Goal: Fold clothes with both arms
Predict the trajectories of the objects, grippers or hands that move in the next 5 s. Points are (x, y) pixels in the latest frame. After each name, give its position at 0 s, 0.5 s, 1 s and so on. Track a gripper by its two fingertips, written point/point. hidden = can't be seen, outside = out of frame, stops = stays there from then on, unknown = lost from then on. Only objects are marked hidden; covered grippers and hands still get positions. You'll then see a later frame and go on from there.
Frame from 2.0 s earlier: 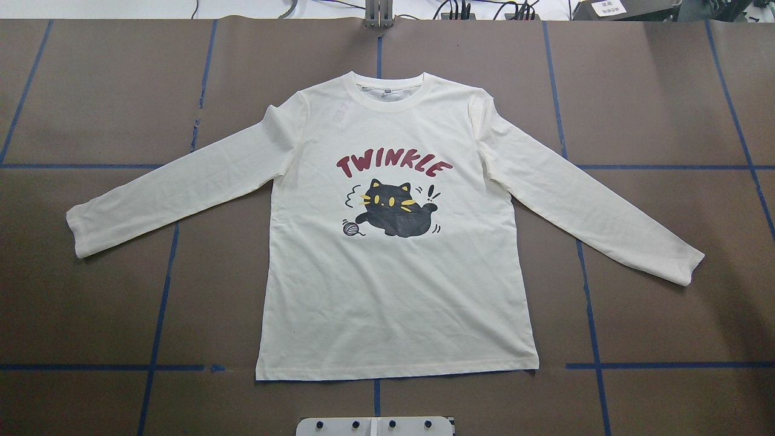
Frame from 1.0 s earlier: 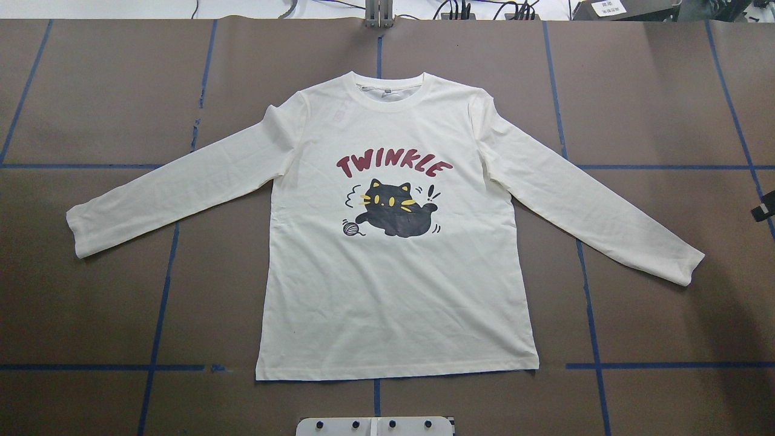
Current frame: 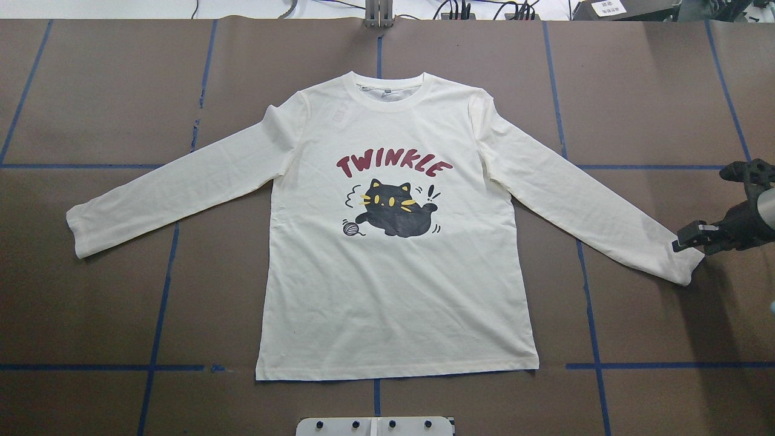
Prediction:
white long-sleeved shirt: (390, 225) (390, 225) (390, 225) (390, 225) (390, 225) (390, 225) (382, 224) (375, 226) (368, 228) stops
robot's left gripper: outside outside outside outside outside outside outside outside outside outside outside/(18, 168)
robot's right gripper: (675, 248)/(706, 251) (692, 255)/(692, 255) (689, 254)/(696, 255) (683, 253)/(709, 256) (687, 255)/(708, 258) (692, 253)/(692, 253) (625, 200)/(626, 200) (439, 168)/(439, 168) (258, 177)/(258, 177) (225, 172)/(254, 182) (344, 123)/(388, 146)

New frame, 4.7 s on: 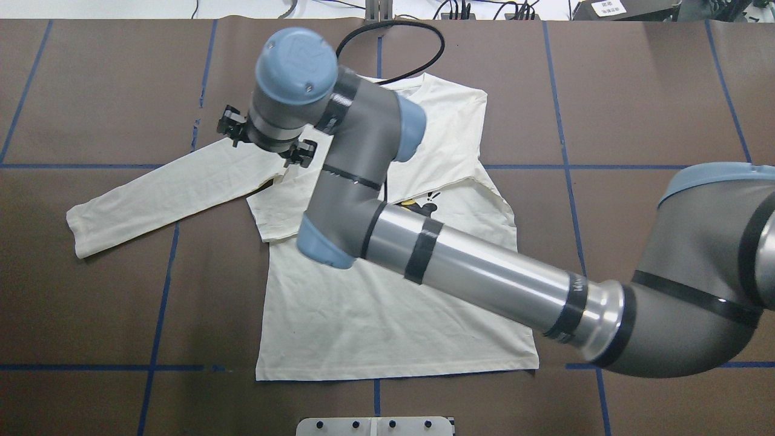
white long-sleeved shirt: (366, 228) (366, 228) (366, 228) (366, 228) (366, 228) (366, 228) (367, 228) (375, 228) (387, 230) stops
robot's left gripper: outside (13, 187)/(54, 193) (54, 208)/(89, 213) (62, 212)/(88, 215) (63, 212)/(85, 215) (71, 212)/(79, 213) (81, 205)/(82, 205) (157, 156)/(157, 156) (363, 144)/(363, 144) (492, 173)/(501, 171) (413, 151)/(446, 141)
robot's right gripper: (248, 144)/(291, 161) (456, 110)/(496, 137) (547, 118)/(585, 146) (551, 120)/(589, 148) (553, 122)/(591, 149) (555, 123)/(593, 151) (559, 123)/(597, 151) (597, 107)/(634, 139) (665, 114)/(703, 139) (712, 118)/(751, 138) (653, 145)/(695, 164)

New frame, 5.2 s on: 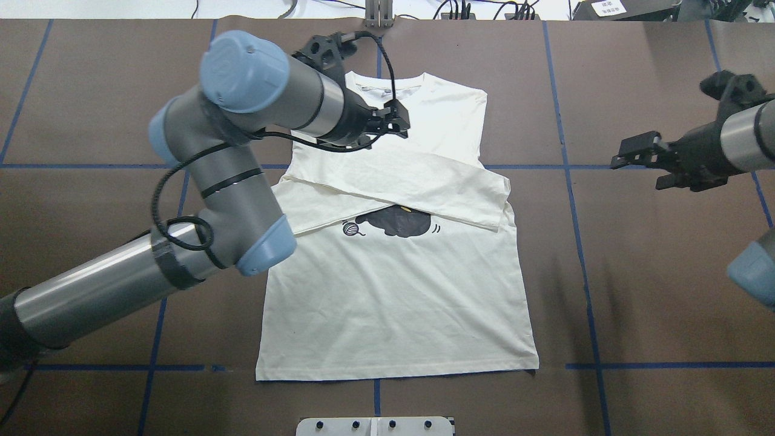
robot's left gripper: (371, 144)/(404, 134) (288, 150)/(319, 149) (277, 161)/(309, 159) (279, 161)/(310, 159) (280, 161)/(311, 158) (284, 167)/(316, 160) (265, 271)/(296, 260) (240, 344)/(267, 334) (245, 372)/(269, 363) (256, 374)/(266, 370) (264, 375)/(264, 375)
robot's right gripper: (609, 167)/(651, 186) (495, 275)/(537, 297) (499, 336)/(538, 354) (511, 354)/(546, 371) (525, 363)/(532, 367) (524, 365)/(525, 365) (519, 369)/(520, 369) (519, 370)/(520, 371) stops

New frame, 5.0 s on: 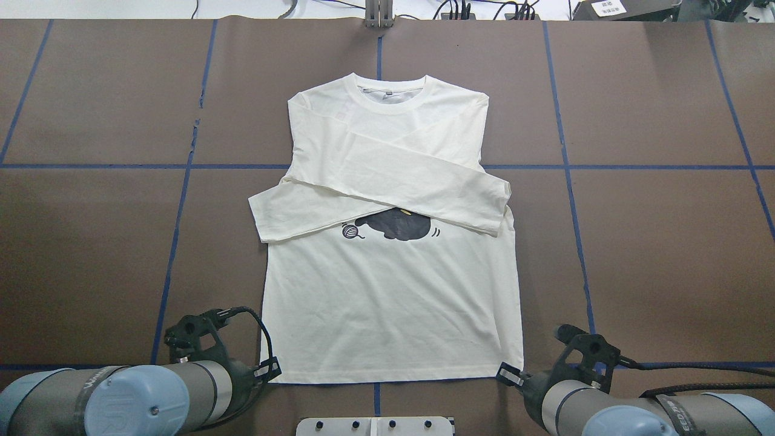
white long-sleeved shirt: (389, 234) (379, 255) (380, 216) (377, 183) (374, 177) (373, 177) (373, 177) (373, 177) (373, 177) (385, 191) (406, 224)
robot's left gripper: (263, 376)/(263, 376) (234, 400)/(235, 400) (261, 247)/(261, 246) (246, 125)/(246, 124) (245, 113)/(247, 112) (238, 116)/(244, 114) (233, 119)/(241, 116) (233, 118)/(242, 114) (227, 118)/(236, 115) (226, 120)/(235, 117) (239, 125)/(248, 122)
robot's right gripper: (515, 376)/(516, 377) (520, 369)/(520, 369) (509, 238)/(509, 239) (508, 140)/(509, 140) (484, 117)/(486, 118) (466, 116)/(491, 127) (488, 205)/(520, 220) (487, 226)/(514, 241) (494, 231)/(495, 232) (500, 243)/(501, 244) (525, 394)/(526, 395)

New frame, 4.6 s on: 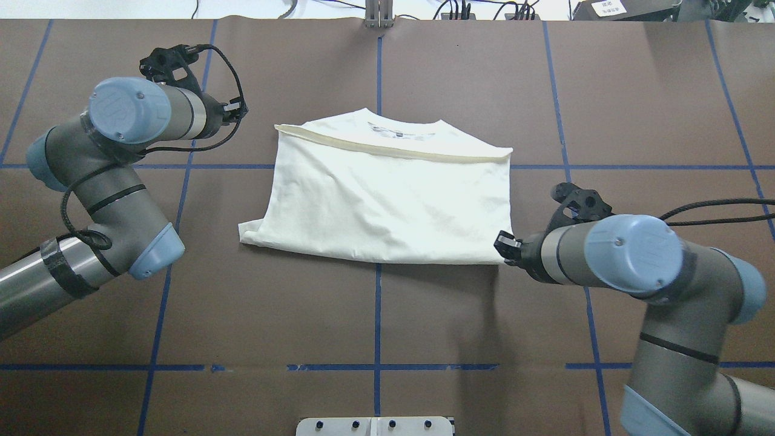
white long-sleeved shirt: (387, 194) (412, 233) (436, 272) (448, 292) (448, 292) (448, 292) (447, 291) (422, 276) (393, 230) (389, 225) (388, 225)
robot's left gripper: (228, 120)/(237, 117) (244, 133)/(254, 129) (289, 227)/(302, 219) (305, 286)/(320, 278) (304, 275)/(320, 266) (300, 273)/(316, 263) (307, 266)/(308, 265) (290, 212)/(291, 212) (312, 116)/(312, 116) (299, 117)/(314, 108) (278, 135)/(293, 126)
robot's right gripper: (509, 264)/(510, 264) (523, 419)/(526, 420) (509, 323)/(548, 346) (512, 271)/(555, 301) (514, 268)/(557, 298) (514, 268)/(557, 297) (514, 268)/(556, 297) (514, 266)/(556, 296) (511, 261)/(553, 291) (469, 256)/(511, 283) (440, 276)/(487, 285)

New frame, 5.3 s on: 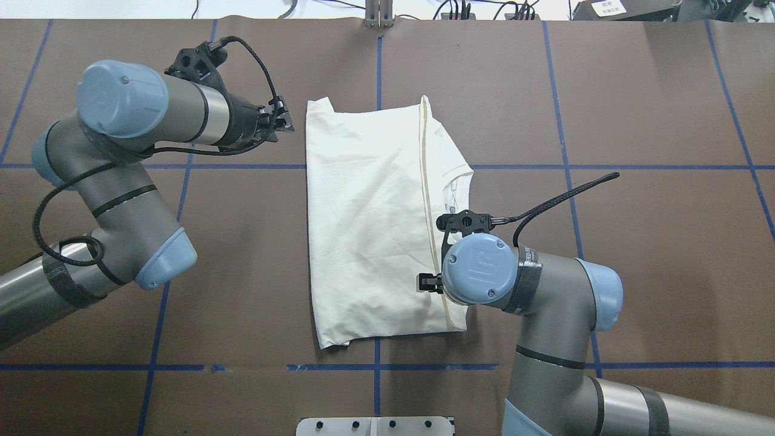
robot's left gripper: (277, 136)/(292, 127) (276, 137)/(292, 128) (277, 137)/(292, 128) (278, 136)/(293, 127) (277, 136)/(292, 127) (277, 136)/(291, 128) (277, 136)/(291, 128) (279, 132)/(293, 124) (277, 121)/(291, 112) stops
robot's right gripper: (436, 286)/(483, 287) (441, 297)/(487, 293) (470, 298)/(517, 292) (516, 304)/(564, 294) (454, 282)/(500, 273) (443, 284)/(488, 275) (495, 288)/(539, 274) (466, 279)/(514, 277) (435, 286)/(477, 307) (437, 288)/(468, 313) (439, 293)/(467, 318)

